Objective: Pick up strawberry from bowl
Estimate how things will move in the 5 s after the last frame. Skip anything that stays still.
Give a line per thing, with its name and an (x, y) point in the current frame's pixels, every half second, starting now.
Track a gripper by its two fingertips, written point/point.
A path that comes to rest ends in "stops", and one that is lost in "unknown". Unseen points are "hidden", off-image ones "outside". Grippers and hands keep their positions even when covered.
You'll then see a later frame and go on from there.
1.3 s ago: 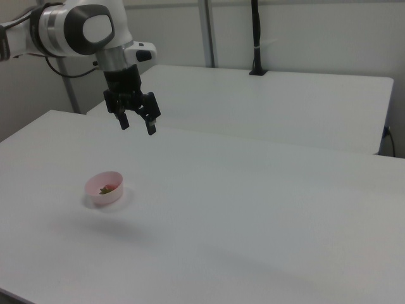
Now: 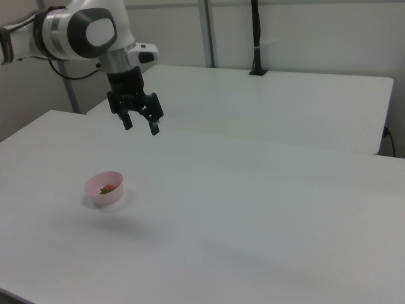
red strawberry: (108, 190) (108, 190) (108, 190) (108, 190) (107, 190) (105, 189) (107, 182) (118, 157) (175, 186) (185, 194) (188, 199)
gripper: (156, 133)/(131, 129) (133, 144)/(108, 141) (117, 171)/(95, 169) (114, 183)/(93, 184) (115, 190)/(97, 191) (114, 191)/(102, 192) (115, 185)/(103, 186) (128, 158)/(117, 158) (190, 186)/(178, 186) (201, 199)/(179, 199) (191, 150)/(165, 147)

